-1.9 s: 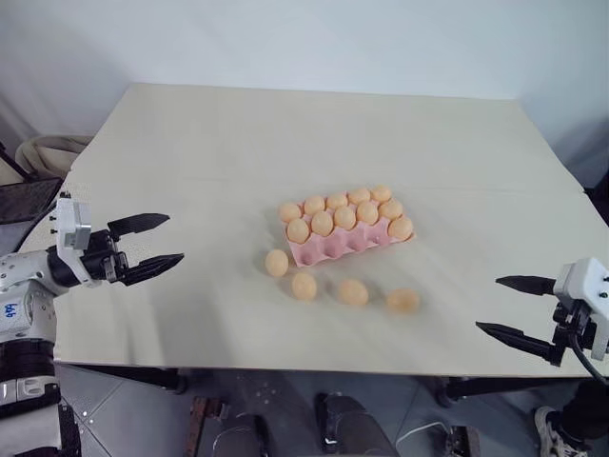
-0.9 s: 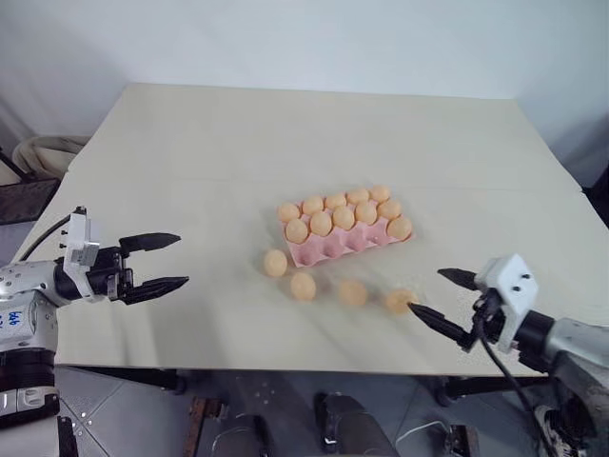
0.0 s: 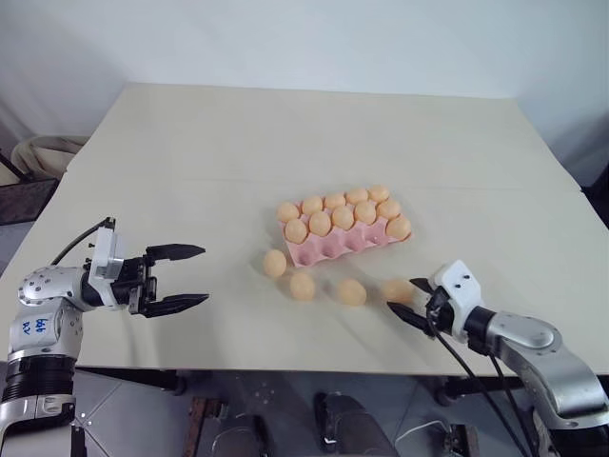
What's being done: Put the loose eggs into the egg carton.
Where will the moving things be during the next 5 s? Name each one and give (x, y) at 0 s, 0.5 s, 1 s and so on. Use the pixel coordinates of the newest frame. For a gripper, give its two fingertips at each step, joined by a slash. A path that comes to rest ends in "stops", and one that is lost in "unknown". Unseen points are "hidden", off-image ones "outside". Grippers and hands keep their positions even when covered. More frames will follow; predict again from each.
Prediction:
light brown egg: (398, 291) (401, 258) (372, 227) (374, 230) (375, 233) stops
light brown egg: (352, 292) (349, 290) (352, 292) (352, 292) (352, 292) (352, 292) (352, 292) (353, 295) (353, 293) (357, 276) (364, 230)
left gripper: (206, 249)/(209, 295) (208, 248)/(211, 295) (215, 249)/(218, 295) (211, 244)/(216, 288) (207, 238)/(214, 281) (202, 231)/(211, 273) (199, 230)/(208, 271) (203, 243)/(210, 286) (211, 247)/(217, 291) (211, 243)/(218, 287) (213, 240)/(221, 284)
right gripper: (409, 280)/(386, 302) (409, 249)/(389, 266) (381, 218)/(363, 232) (410, 237)/(391, 261) (439, 255)/(420, 290) (461, 285)/(443, 328) (411, 268)/(386, 306) (376, 274)/(352, 304) (352, 271)/(331, 302) (361, 261)/(340, 283) (371, 219)/(350, 235)

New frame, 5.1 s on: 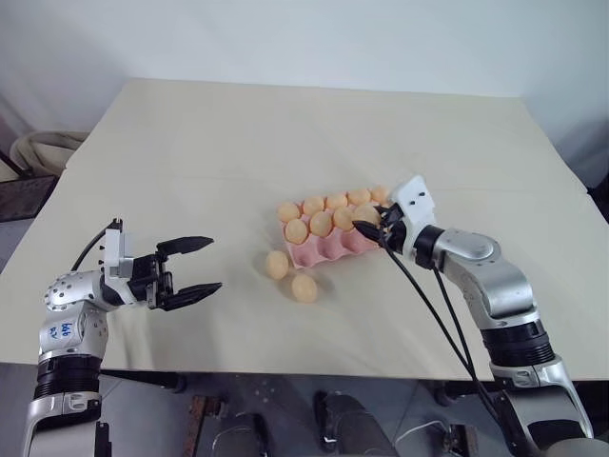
light brown egg: (366, 217) (351, 229) (353, 239) (351, 238) (351, 238) (353, 238) (353, 238) (357, 237) stops
light brown egg: (304, 288) (301, 288) (303, 288) (303, 288) (303, 288) (304, 286) (304, 286) (305, 286) (312, 287) (321, 287) (330, 268)
left gripper: (214, 240)/(223, 284) (212, 241)/(223, 285) (211, 229)/(225, 272) (171, 216)/(204, 245) (166, 258)/(204, 275) (240, 281)/(275, 308) (282, 262)/(316, 288) (304, 267)/(335, 290) (306, 275)/(341, 302) (319, 273)/(337, 287) (326, 244)/(348, 263)
right gripper: (373, 207)/(352, 222) (354, 216)/(336, 234) (369, 198)/(345, 231) (430, 232)/(413, 273) (470, 250)/(452, 288) (471, 249)/(453, 287) (468, 253)/(451, 291) (467, 257)/(448, 294) (470, 261)/(450, 297) stops

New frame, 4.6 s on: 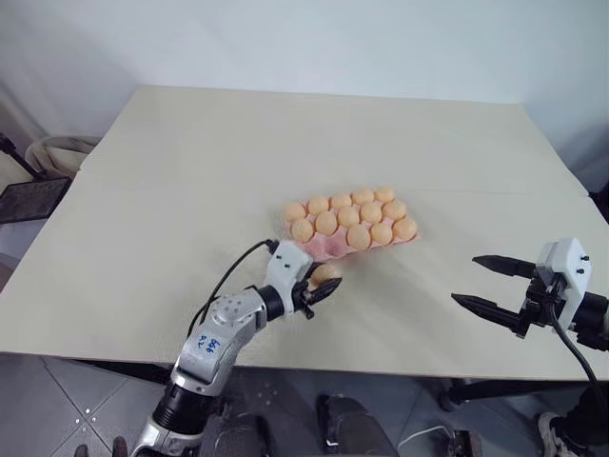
light brown egg: (325, 277) (331, 266) (336, 255) (340, 246) stops
light brown egg: hidden hidden hidden (286, 266) (286, 266) (287, 266) (286, 267) (288, 262) (289, 257) (298, 245) (320, 238)
left gripper: (323, 264)/(343, 278) (327, 239)/(350, 259) (331, 213)/(357, 240) (316, 203)/(344, 235) (238, 249)/(265, 283) (219, 269)/(245, 302) (251, 242)/(278, 274) (266, 242)/(288, 269) (281, 242)/(298, 263) (298, 233)/(312, 251) (319, 221)/(336, 242)

